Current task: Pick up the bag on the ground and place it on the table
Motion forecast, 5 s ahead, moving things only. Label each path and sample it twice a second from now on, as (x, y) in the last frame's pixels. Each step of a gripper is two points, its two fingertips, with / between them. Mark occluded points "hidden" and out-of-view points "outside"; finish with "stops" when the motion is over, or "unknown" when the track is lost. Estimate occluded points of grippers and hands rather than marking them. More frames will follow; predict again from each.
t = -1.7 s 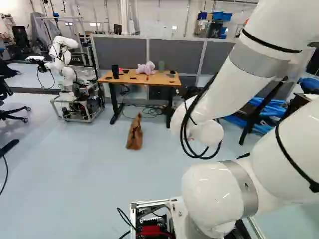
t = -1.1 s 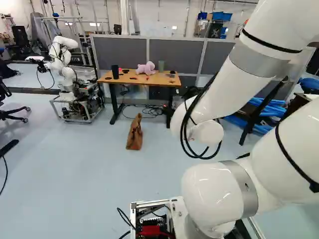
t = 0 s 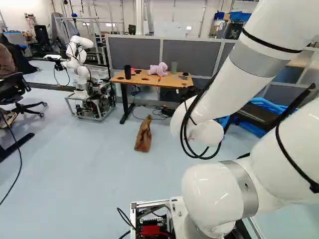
brown paper bag: (144, 135) (144, 140) (145, 145) (149, 150) (156, 155) (161, 160) (161, 165) stops
robot's right gripper: (165, 108)/(187, 107) (165, 108)/(187, 107) (165, 108)/(187, 107) (165, 108)/(187, 107) (165, 108)/(187, 107) (165, 108)/(187, 107) (165, 108)/(187, 107) (164, 105)/(185, 104) (163, 103)/(182, 103) (161, 107)/(180, 106) (160, 110)/(178, 110)

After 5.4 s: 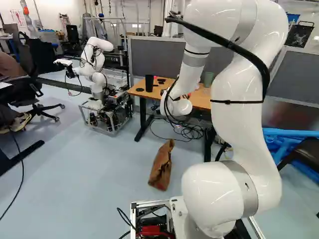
robot's right gripper: (160, 113)/(177, 113) (159, 117)/(175, 116) (159, 122)/(175, 122) (160, 129)/(175, 128) (160, 133)/(176, 134) (161, 136)/(176, 139) (161, 140)/(176, 145) (161, 146)/(175, 151) (161, 150)/(175, 156) (160, 152)/(174, 158) (160, 154)/(173, 160)

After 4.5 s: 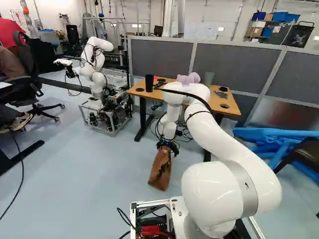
brown paper bag: (161, 169) (161, 170) (161, 171) (162, 171) (164, 170) (164, 169) (163, 165) (163, 162) (163, 158) (163, 155) (164, 152)
robot's right gripper: (160, 152)/(174, 158) (160, 154)/(173, 160) (162, 157)/(170, 160) (166, 159)/(166, 159) (166, 158)/(167, 158) (166, 155)/(167, 156) (166, 152)/(167, 152) (166, 149)/(166, 150) (165, 146)/(166, 146) (165, 142)/(166, 142) (166, 139)/(167, 139)

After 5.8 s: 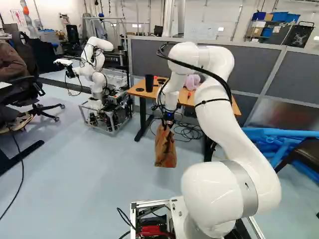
brown paper bag: (165, 147) (165, 143) (165, 140) (166, 137) (167, 135) (167, 131) (168, 127) (168, 124) (168, 120) (169, 117) (170, 113)
robot's right gripper: (166, 134)/(167, 134) (166, 130)/(167, 130) (166, 127)/(167, 127) (167, 124)/(168, 125) (167, 122)/(168, 122) (168, 118)/(169, 118) (168, 114)/(169, 114) (168, 110)/(169, 110) (169, 106)/(170, 106) (169, 103)/(170, 103) (170, 98)/(171, 98)

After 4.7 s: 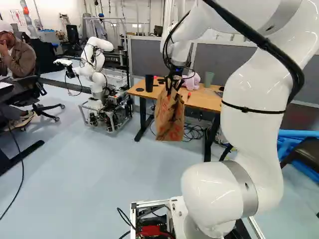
brown paper bag: (169, 115) (170, 111) (172, 108) (173, 104) (174, 98) (175, 93) (177, 90) stops
robot's right gripper: (169, 101)/(170, 101) (170, 97)/(171, 97) (171, 93)/(172, 93) (172, 89)/(173, 89) (173, 83)/(174, 83) (174, 78)/(175, 78) (175, 75)/(176, 75) stops

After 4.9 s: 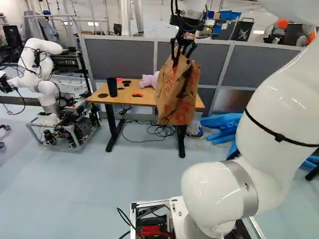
brown paper bag: (177, 90) (177, 90) (177, 90) (177, 90) (177, 90) (177, 90) (177, 90) (176, 91) (174, 92) (173, 94) (170, 95)

